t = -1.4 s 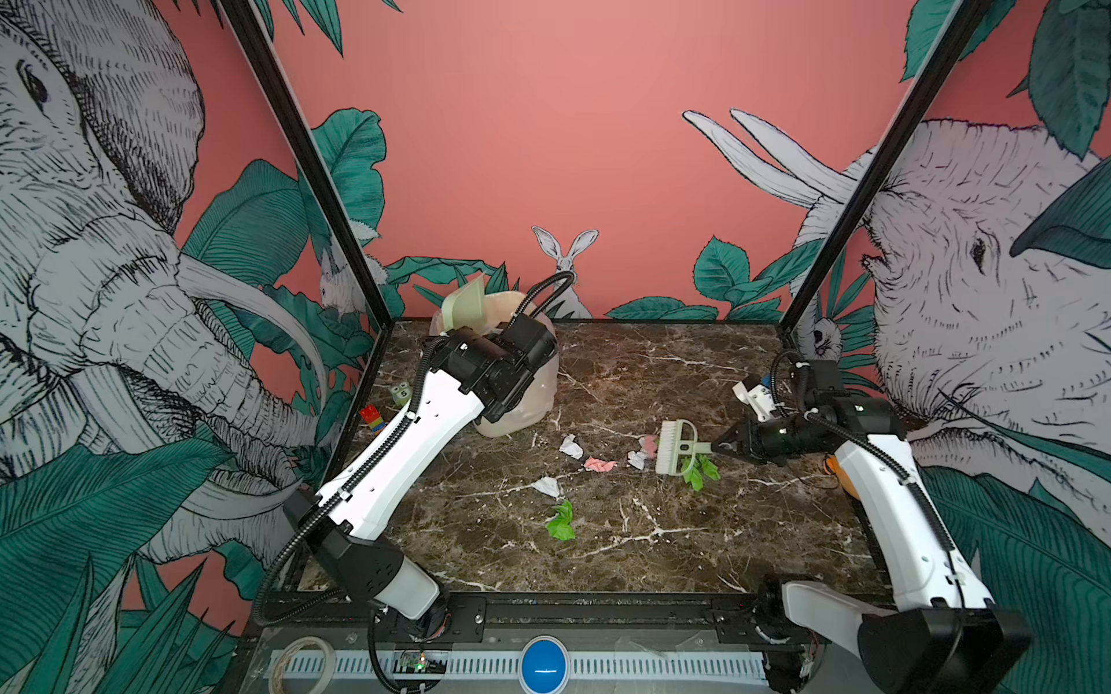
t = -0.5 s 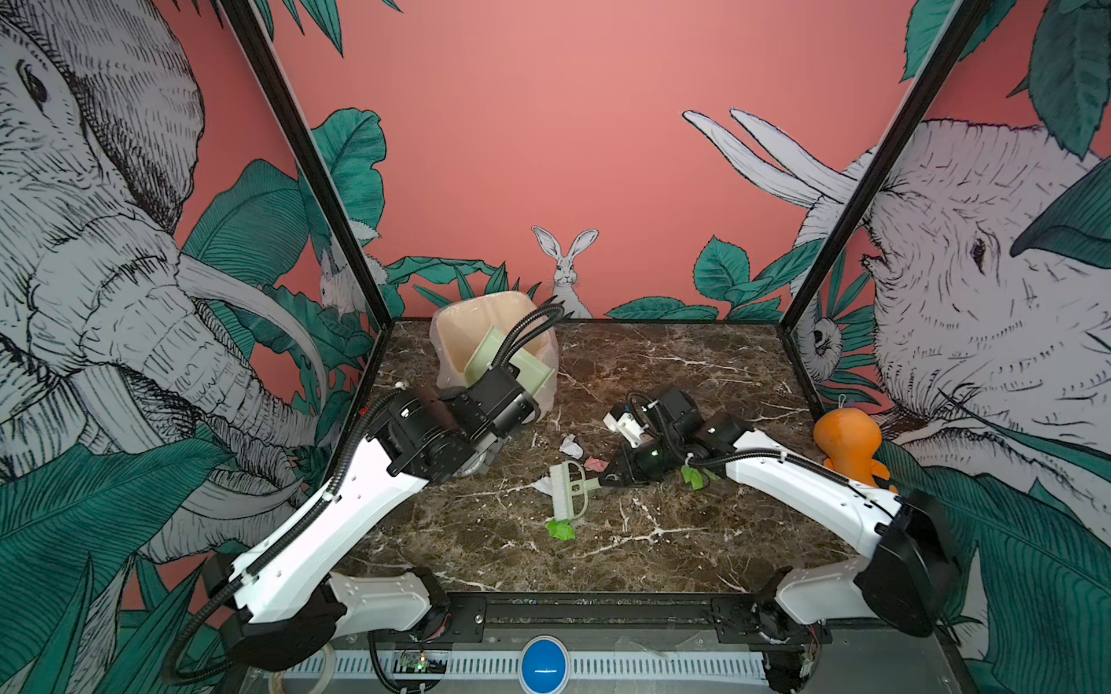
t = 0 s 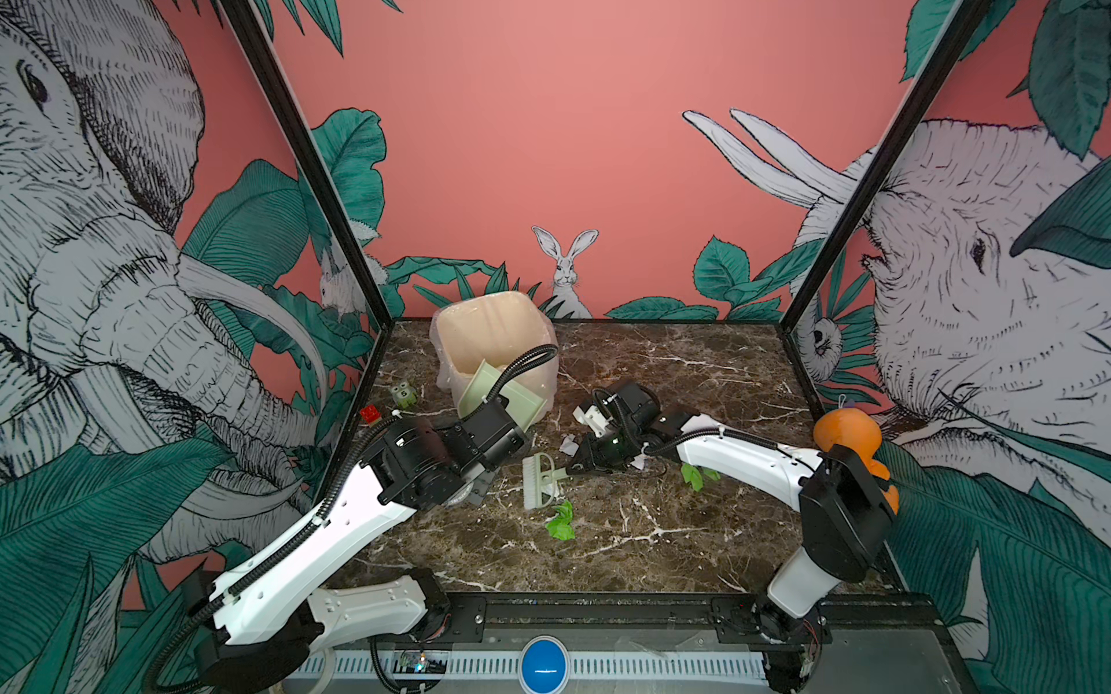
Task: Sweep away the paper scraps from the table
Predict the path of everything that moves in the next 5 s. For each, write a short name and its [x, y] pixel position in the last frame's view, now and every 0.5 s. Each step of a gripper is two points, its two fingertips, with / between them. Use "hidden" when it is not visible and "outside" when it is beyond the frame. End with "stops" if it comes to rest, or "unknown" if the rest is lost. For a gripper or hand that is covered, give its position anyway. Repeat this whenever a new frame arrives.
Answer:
pale green dustpan: [500, 401] [514, 424] [527, 448] [538, 468] [535, 471] [533, 468] [539, 469] [544, 471] [554, 481] [581, 524] [592, 543]
pale green hand brush: [543, 481] [574, 487] [604, 494] [617, 495] [570, 480] [599, 504] [632, 516] [612, 502] [630, 508] [658, 489] [679, 496]
large green paper scrap: [561, 522] [587, 523] [614, 523] [635, 524] stops
white paper scrap: [547, 488] [557, 488] [568, 488] [576, 488] [578, 488] [588, 489] [615, 495] [620, 496] stops
robot's left gripper: [462, 459]/[471, 464] [469, 475]/[477, 480] [488, 496]/[495, 502] [493, 517]/[500, 523] [488, 519]/[495, 525] [488, 520]/[495, 526] [496, 520]/[502, 526] [500, 520]/[506, 526] [507, 525]/[513, 532] [530, 544]/[535, 551] [541, 558]/[546, 565]
robot's right gripper: [568, 473]/[569, 473] [583, 490]/[584, 491] [631, 493]/[632, 493] [642, 484]/[643, 484] [580, 473]/[581, 473] [614, 489]/[615, 489] [658, 506]/[659, 506] [635, 491]/[636, 492] [655, 497]/[656, 498] [680, 482]/[681, 482] [692, 486]/[693, 486]

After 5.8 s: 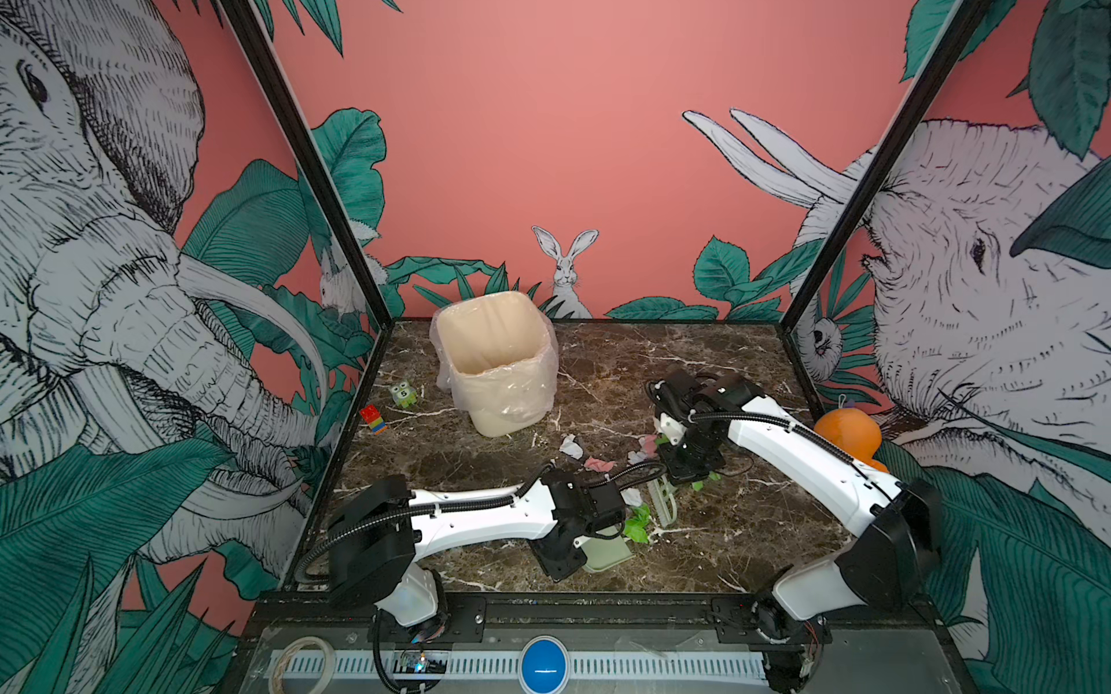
pale green hand brush: [663, 500] [656, 508] [632, 517] [641, 506] [643, 501] [639, 501] [634, 500] [629, 500] [618, 502] [616, 495] [615, 489]
large green paper scrap: [635, 524] [634, 526] [609, 547] [609, 547] [607, 546] [602, 545] [598, 544] [594, 543] stops
robot's right gripper: [673, 483]/[675, 483] [666, 495]/[667, 495] [642, 503]/[643, 503] [659, 488]/[661, 488] [651, 478]/[652, 478] [647, 485]/[648, 484] [644, 471]/[645, 470] [637, 478]/[638, 477] [628, 475]/[629, 474] [617, 487]/[618, 486] [617, 484]/[618, 483]

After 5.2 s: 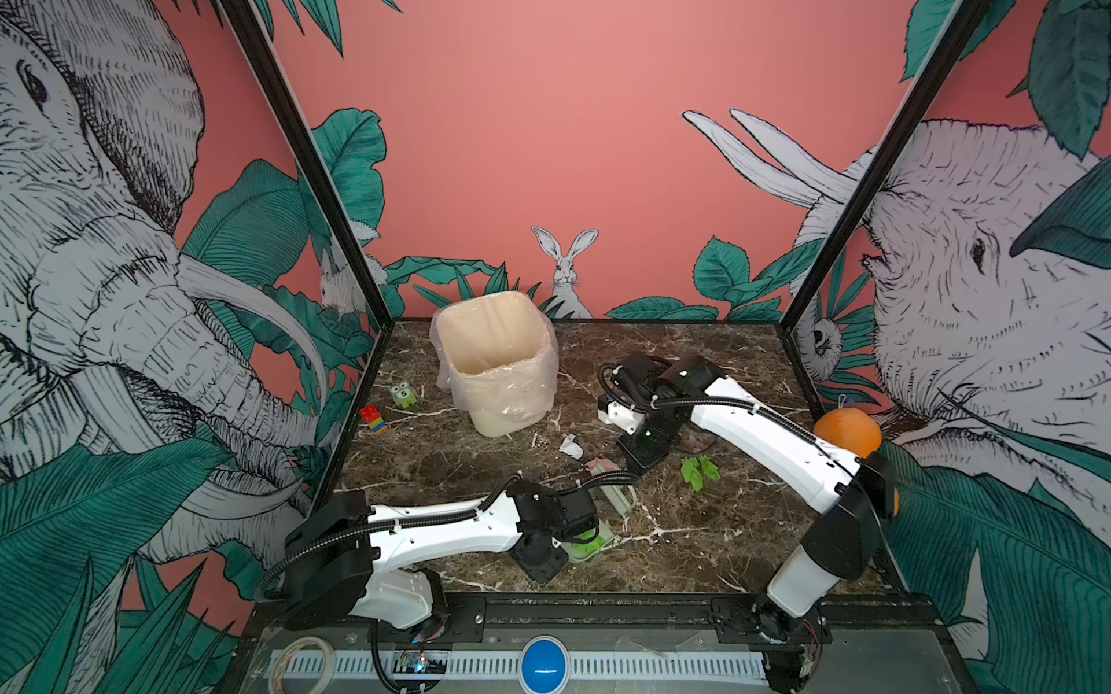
pale green dustpan: [585, 538] [589, 500] [592, 463] [576, 418] [536, 379] [494, 359] [472, 345] [475, 331] [471, 318] stops
pale green hand brush: [614, 486] [633, 479] [651, 471] [657, 468] [655, 466] [654, 465] [654, 467] [657, 473] [659, 477] stops
large green paper scrap: [587, 541] [591, 504] [595, 466] [579, 423] [540, 385] [499, 365] [474, 348] [477, 333] [477, 331] hidden hidden
robot's left gripper: [535, 561]/[540, 567] [534, 546]/[540, 551] [542, 504]/[549, 509] [527, 466]/[535, 471] [494, 427]/[502, 430] [456, 414]/[465, 415] [436, 394]/[445, 395] [436, 365]/[444, 368] [429, 354]/[436, 359] stops
robot's right gripper: [630, 471]/[631, 470] [659, 461]/[661, 460] [682, 462]/[683, 461] [681, 460]/[683, 460] [680, 457]/[681, 457] [679, 457]/[680, 456] [681, 457]/[682, 457] [684, 464]/[685, 464] [687, 467]/[688, 467] stops

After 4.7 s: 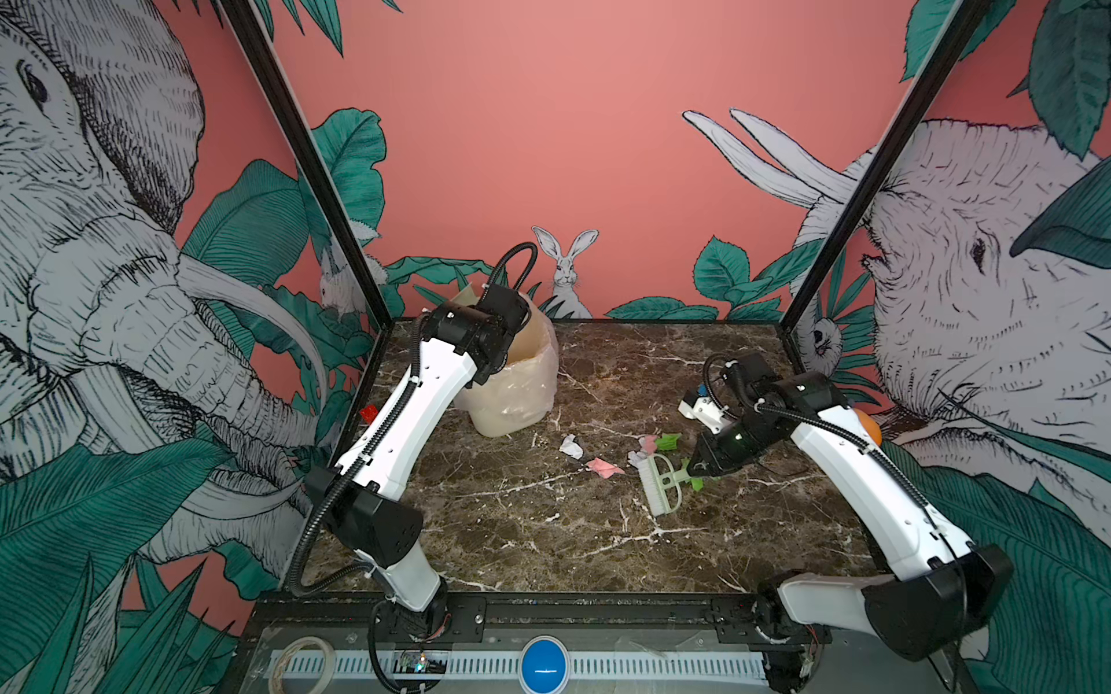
pale green dustpan: [469, 311] [474, 316] [470, 288] [572, 326] [625, 428] [638, 476] [643, 508] [642, 524] stops
pale green hand brush: [661, 482] [663, 482] [667, 482] [698, 464] [713, 463] [714, 466] [712, 470] [705, 481] [705, 477] stops
robot's left gripper: [428, 351]/[432, 358] [433, 343]/[436, 350] [431, 325]/[435, 332] [519, 354]/[525, 361] [577, 464]/[583, 470] [597, 512]/[602, 519] [595, 525]/[599, 532] stops
robot's right gripper: [690, 471]/[691, 471] [690, 472]/[692, 472] [693, 471]/[694, 471] [721, 454]/[723, 454] [730, 455]/[732, 455] [732, 456]/[734, 456] [724, 458]/[725, 458] [714, 468]/[715, 468] [713, 463]/[715, 463] [704, 454]/[705, 454] [702, 461]/[704, 460]

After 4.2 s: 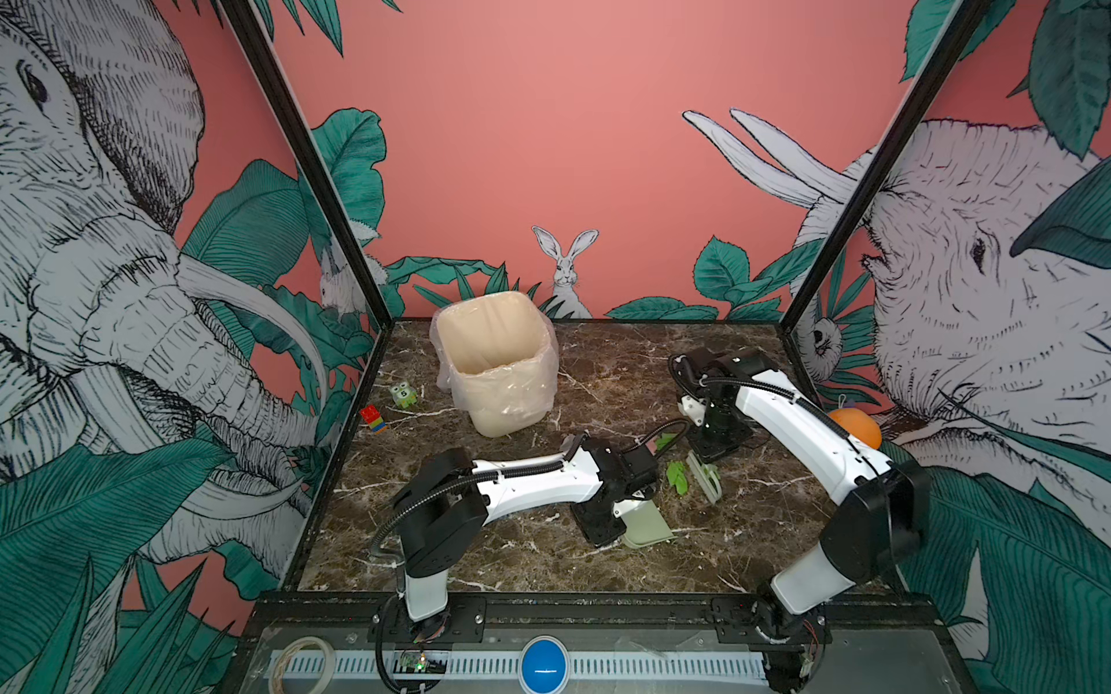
pale green dustpan: [641, 524] [639, 522] [637, 520] [635, 519] [638, 510] [642, 501] [638, 483] [610, 426] [573, 374] [508, 348] [478, 331]
pale green hand brush: [705, 475] [700, 475] [694, 475] [689, 475] [693, 470] [698, 464] [699, 460] [690, 464] [682, 467] stops
green paper scrap: [677, 477] [676, 478] [675, 479] [673, 481] [665, 485] [657, 489] [645, 481] [617, 423] [580, 371] [513, 346] [481, 331]
robot's left gripper: [594, 534]/[598, 541] [592, 531]/[596, 537] [590, 528]/[594, 534] [590, 527]/[594, 534] [594, 522]/[598, 529] [598, 517]/[602, 524] [593, 508]/[598, 515] [575, 469]/[581, 474] [529, 420]/[537, 424] [470, 395]/[478, 397] [436, 374]/[444, 377]
robot's right gripper: [709, 461]/[710, 460] [702, 453]/[703, 453] [697, 465]/[698, 464] [693, 464]/[694, 463] [671, 485]/[672, 484] [696, 474]/[697, 473] [725, 453]/[726, 453] [714, 465]/[716, 465] stops

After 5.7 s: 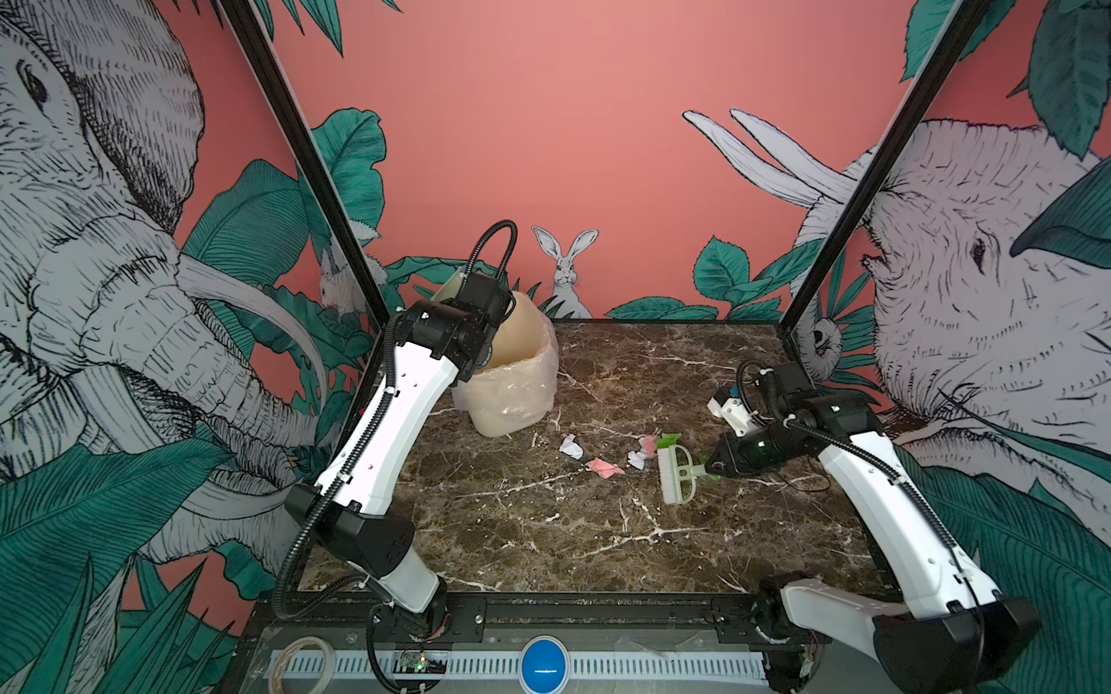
pale green dustpan: [464, 304] [472, 314] [465, 305] [530, 370] [595, 434] [651, 488] [654, 510] stops
pale green hand brush: [679, 474] [680, 474] [682, 472] [701, 468] [719, 463] [734, 463] [727, 467] [714, 473] [712, 471] [715, 475] [705, 482]
small green paper scrap: [708, 468] [708, 468] [708, 468] [708, 468] [708, 468] [708, 468] [708, 468] [697, 478] [696, 480] [694, 481] [682, 486]
robot's left gripper: [421, 346]/[427, 352] [432, 344]/[435, 352] [423, 335]/[426, 342] [497, 344]/[503, 351] [587, 463]/[592, 470] [602, 506]/[606, 513] [608, 524]/[612, 531] [607, 530]/[611, 536] [609, 523]/[613, 529] stops
robot's right gripper: [707, 468]/[708, 468] [708, 466]/[710, 466] [711, 465]/[712, 465] [736, 442]/[737, 442] [745, 446]/[746, 445] [741, 453]/[742, 452] [731, 457]/[732, 456] [718, 465]/[719, 465] [720, 461]/[721, 461] [724, 462]/[725, 461] [711, 469]/[712, 468]

